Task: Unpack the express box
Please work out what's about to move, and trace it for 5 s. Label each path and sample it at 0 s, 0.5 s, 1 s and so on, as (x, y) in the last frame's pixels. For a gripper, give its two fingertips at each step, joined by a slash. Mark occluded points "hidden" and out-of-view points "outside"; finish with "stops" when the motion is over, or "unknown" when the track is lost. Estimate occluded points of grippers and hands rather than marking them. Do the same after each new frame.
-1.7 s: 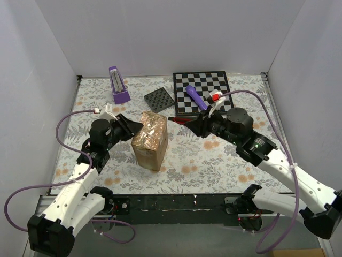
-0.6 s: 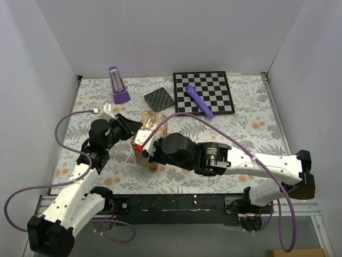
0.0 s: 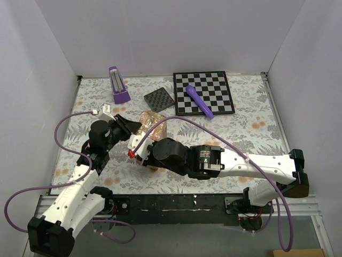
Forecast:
taped cardboard box: (151, 139) (151, 139) (153, 138) (155, 137) (156, 137) (156, 137) (157, 137) (161, 137) (163, 137) stops
red and black utility knife: hidden hidden hidden hidden hidden hidden hidden (165, 150) (168, 150) (172, 150) (172, 150)
robot's left gripper: (139, 124)/(141, 123) (138, 125)/(140, 124) (138, 125)/(140, 124) (139, 125)/(143, 123) (140, 129)/(146, 125) (143, 130)/(146, 127) (143, 130)/(145, 129) (148, 129)/(150, 128) (151, 129)/(153, 129) stops
robot's right gripper: (145, 150)/(146, 146) (147, 153)/(149, 148) (152, 154)/(154, 149) (158, 154)/(160, 149) (158, 153)/(160, 149) (158, 153)/(159, 149) (157, 153)/(159, 149) (160, 153)/(162, 148) (167, 154)/(168, 149) (174, 153)/(176, 149) (173, 153)/(175, 148)

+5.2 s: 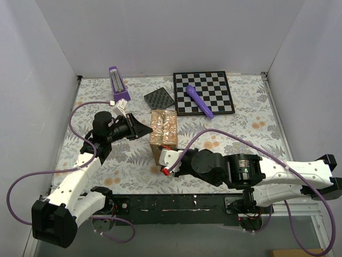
robot's right gripper: (169, 154)/(171, 150) (168, 157)/(169, 153) (167, 155)/(168, 150) (168, 154)/(170, 150) (168, 155)/(169, 150) (167, 156)/(168, 151) (168, 155)/(169, 151) (172, 155)/(173, 150) (178, 153)/(179, 149) (177, 153)/(178, 148) (169, 153)/(170, 149)

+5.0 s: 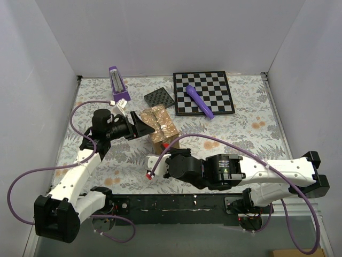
taped cardboard box: (160, 133) (160, 134) (163, 136) (166, 137) (166, 137) (166, 137) (166, 137) (166, 136) (168, 139) stops
red and black utility knife: (170, 149) (166, 150) (163, 150) (161, 151) (163, 150) (166, 151) (171, 150) (172, 142) (174, 131) hidden (192, 108)
robot's left gripper: (146, 132)/(154, 129) (147, 132)/(153, 130) (151, 134)/(153, 133) (152, 133)/(153, 133) (151, 133)/(152, 132) (152, 132)/(153, 132) (151, 132)/(153, 132) (151, 131)/(152, 131) (149, 127)/(156, 125) (136, 128)/(144, 122) (140, 150)/(142, 148)
robot's right gripper: (169, 153)/(170, 148) (164, 154)/(165, 149) (161, 155)/(162, 150) (160, 155)/(161, 150) (163, 154)/(164, 150) (167, 154)/(168, 150) (172, 155)/(173, 150) (169, 145)/(171, 140) (174, 129)/(178, 125) (207, 101)/(211, 100) (190, 106)/(193, 105)

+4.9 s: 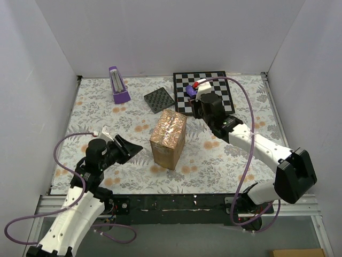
red and black utility knife: (193, 107) (185, 112) (194, 124) (197, 129) (196, 133) (200, 136) (198, 112) (183, 113) (186, 129) (186, 135) (190, 144)
robot's left gripper: (138, 150)/(142, 147) (152, 164)/(152, 164) (159, 160)/(160, 159) (154, 153)/(157, 152) (145, 145)/(149, 144) (135, 127)/(141, 124) (140, 134)/(142, 133) (156, 157)/(157, 157) (151, 149)/(153, 148) (149, 144)/(153, 143) (140, 135)/(147, 133)
robot's right gripper: (193, 105)/(196, 104) (183, 114)/(186, 113) (188, 127)/(191, 125) (193, 131)/(196, 129) (193, 136)/(197, 134) (202, 139)/(206, 137) (195, 110)/(198, 109) (181, 114)/(184, 113) (181, 130)/(184, 128) (182, 138)/(185, 136) (190, 145)/(194, 143)

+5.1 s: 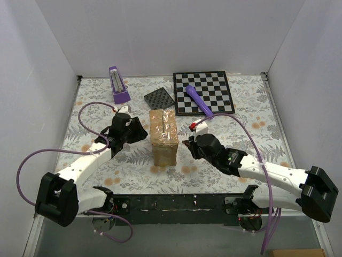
taped cardboard box: (164, 138) (162, 139) (170, 140) stops
red and black utility knife: (190, 145) (181, 152) (186, 152) hidden (192, 134) (177, 136) (168, 137) (166, 133) (167, 129) (170, 124) (169, 125)
robot's left gripper: (140, 135)/(147, 133) (145, 139)/(152, 138) (153, 142)/(160, 140) (137, 129)/(150, 124) (131, 98)/(144, 97) (156, 100)/(164, 115) (163, 121)/(165, 136) (164, 133)/(164, 144) (166, 137)/(166, 139) (167, 135)/(167, 137) (167, 132)/(167, 135)
robot's right gripper: (189, 146)/(193, 145) (180, 153)/(183, 151) (188, 153)/(191, 151) (201, 139)/(205, 137) (190, 117)/(194, 114) (175, 131)/(177, 128) (171, 137)/(172, 133) (170, 133)/(171, 129) (167, 133)/(168, 130) (166, 131)/(169, 122) (161, 127)/(164, 119)

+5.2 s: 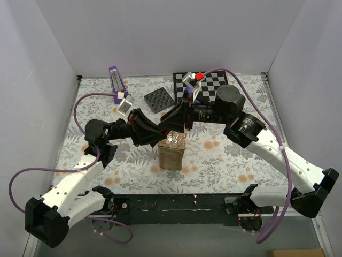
red and black utility knife: (168, 127) (173, 127) (193, 126) (197, 122) hidden hidden hidden (209, 136) (203, 145) (199, 148) (202, 143)
robot's left gripper: (167, 133)/(167, 135) (169, 126)/(169, 133) (144, 109)/(155, 114) (146, 142)/(151, 141) (161, 156)/(164, 156) (165, 159)/(172, 159) (141, 133)/(158, 130) (137, 111)/(153, 107) (148, 113)/(162, 111) (152, 123)/(162, 123) (150, 127)/(161, 127)
robot's right gripper: (158, 124)/(160, 118) (160, 123)/(162, 120) (199, 110)/(203, 108) (195, 118)/(199, 117) (179, 114)/(183, 112) (179, 108)/(182, 105) (201, 98)/(205, 96) (206, 126)/(210, 124) (196, 144)/(199, 142) (193, 141)/(196, 139) (196, 135)/(200, 133)

